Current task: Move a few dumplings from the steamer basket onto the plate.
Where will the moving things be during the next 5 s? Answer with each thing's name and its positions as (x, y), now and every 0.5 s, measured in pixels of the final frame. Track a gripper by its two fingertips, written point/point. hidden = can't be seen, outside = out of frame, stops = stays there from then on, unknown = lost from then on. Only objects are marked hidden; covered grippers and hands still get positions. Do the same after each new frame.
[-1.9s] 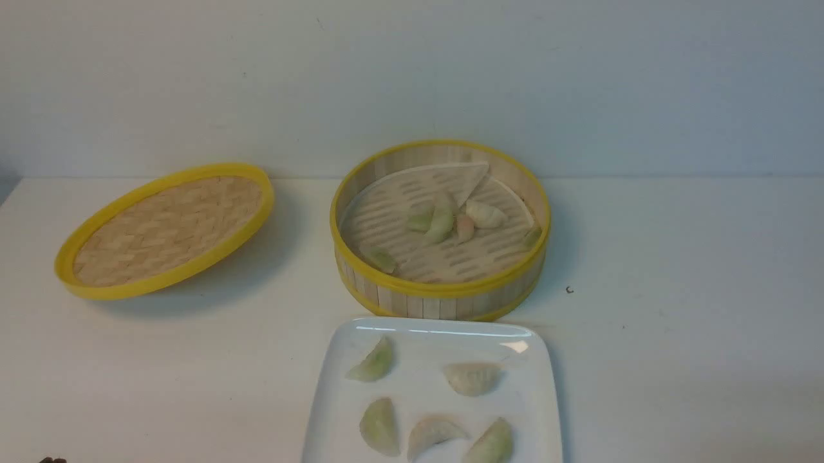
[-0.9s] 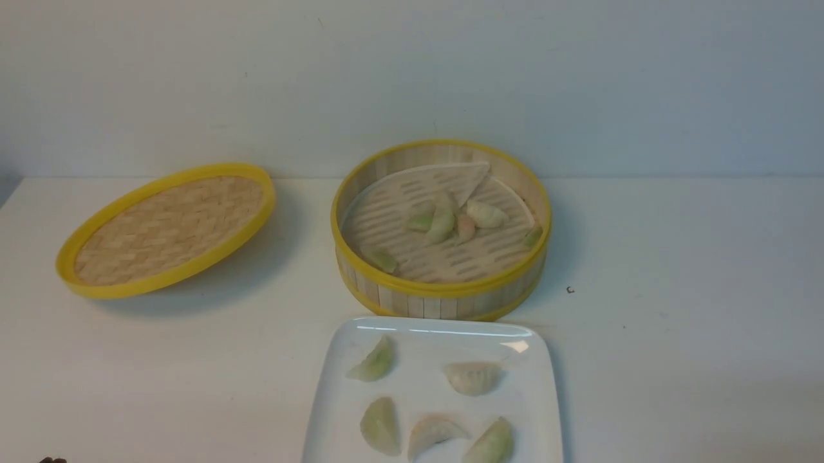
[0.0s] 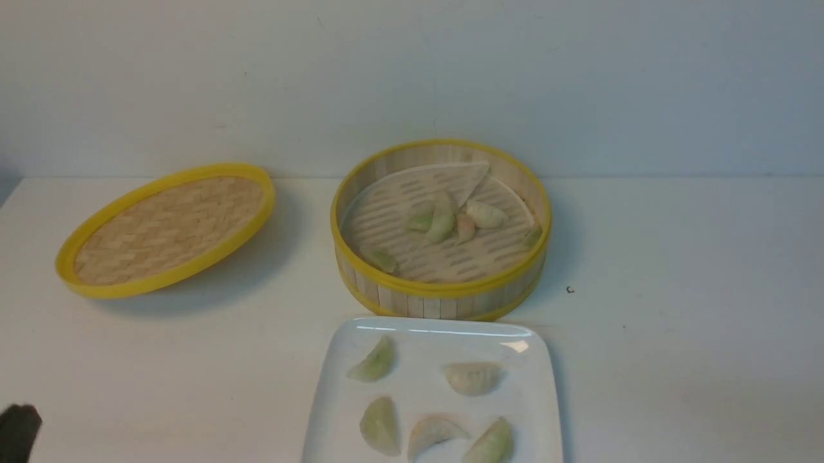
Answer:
small green dumpling: (381, 260) (381, 260) (381, 260) (381, 260) (381, 260) hidden (400, 232) (387, 226) (391, 266) (426, 378) (419, 376)
robot's left gripper: (36, 424)/(36, 424) outside (183, 262)/(183, 262) (359, 228)/(359, 228) (365, 223)/(396, 239) (366, 246)/(402, 270) (387, 239)/(407, 258) (413, 145)/(439, 162) (375, 324)/(403, 341) (425, 365)/(448, 386) (415, 352)/(452, 384)

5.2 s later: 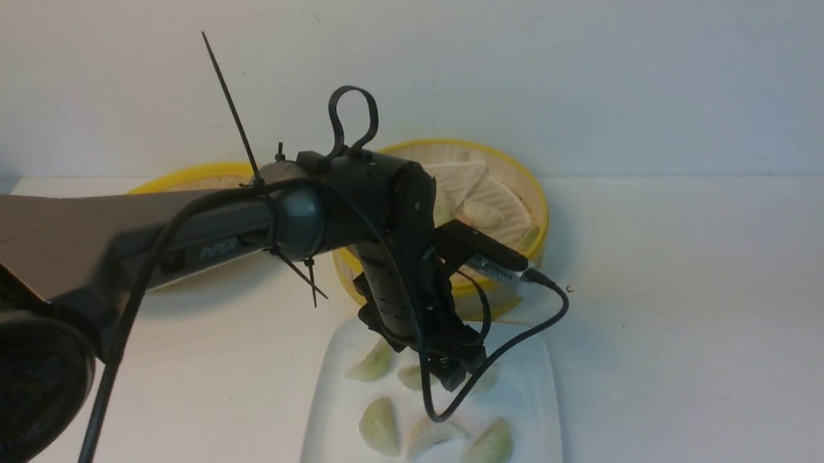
white dumpling: (484, 213) (484, 213) (484, 213) (484, 213) (484, 213) hidden (542, 154) hidden hidden hidden hidden
robot's left gripper: (412, 349)/(455, 382) (405, 222)/(406, 222) (302, 313)/(302, 313) (261, 310)/(261, 310) (236, 302)/(236, 302) (222, 295)/(222, 295) (222, 292)/(222, 292) (240, 304)/(240, 304) (251, 305)/(251, 305) (251, 298)/(251, 298) (254, 238)/(254, 238)
robot's right gripper: outside (744, 214)/(745, 214) (532, 181)/(535, 180) (481, 193)/(502, 184) (468, 216)/(488, 204) (488, 224)/(497, 218) (536, 160)/(548, 152) outside outside (493, 437)/(519, 419) outside

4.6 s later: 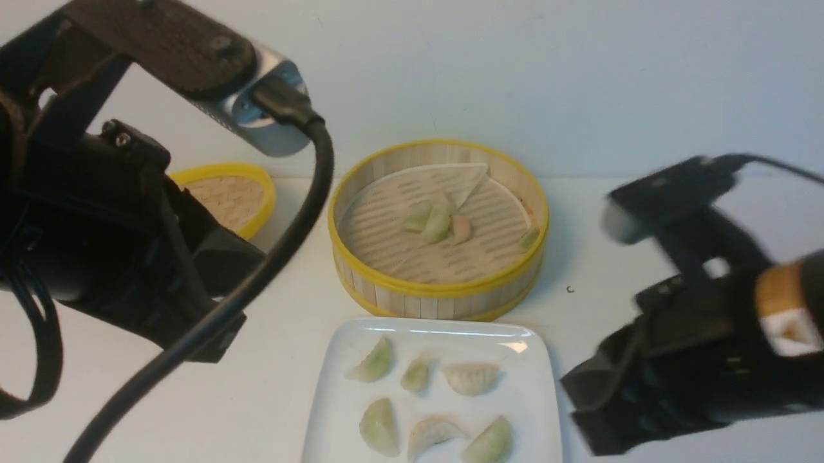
robot's left gripper: (253, 272)/(253, 272) (269, 237)/(269, 237) (131, 362)/(131, 362) (95, 387)/(95, 387) (61, 367)/(61, 367) (51, 457)/(51, 457) outside stops
robot's right gripper: (570, 393)/(576, 390) outside outside outside outside outside outside outside outside outside outside

